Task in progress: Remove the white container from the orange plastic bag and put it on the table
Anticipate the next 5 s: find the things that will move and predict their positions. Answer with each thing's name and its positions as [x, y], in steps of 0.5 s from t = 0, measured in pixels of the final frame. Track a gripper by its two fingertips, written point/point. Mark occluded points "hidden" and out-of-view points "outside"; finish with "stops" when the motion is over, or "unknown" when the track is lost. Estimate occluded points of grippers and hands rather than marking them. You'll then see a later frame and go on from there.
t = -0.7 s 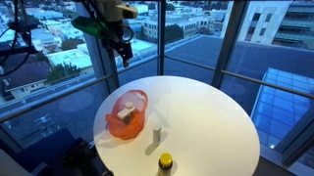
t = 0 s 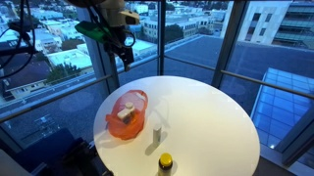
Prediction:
white-capped pill bottle with orange label: [130, 112] [130, 112] [130, 112] [130, 112] [130, 112] [130, 112] [130, 112] [132, 111] [136, 103] [142, 95] [151, 97]
gripper: [126, 72]/[114, 64] [129, 88]/[117, 80] [134, 99]/[122, 92] [137, 104]/[124, 99] [137, 105]/[124, 99] [136, 109]/[124, 103] [136, 110]/[126, 106] [135, 108]/[129, 106] [138, 100]/[132, 98] [143, 90]/[137, 88] [154, 93]/[147, 90]

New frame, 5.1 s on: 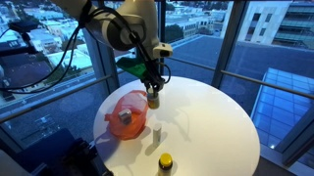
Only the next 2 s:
white-capped pill bottle with orange label: [153, 99] [153, 115] [150, 125] [147, 128] [148, 127]
gripper: [155, 96]/[149, 92] [156, 112]/[150, 107] [153, 123]/[148, 118] [151, 125]/[145, 120] [151, 117]/[138, 108]

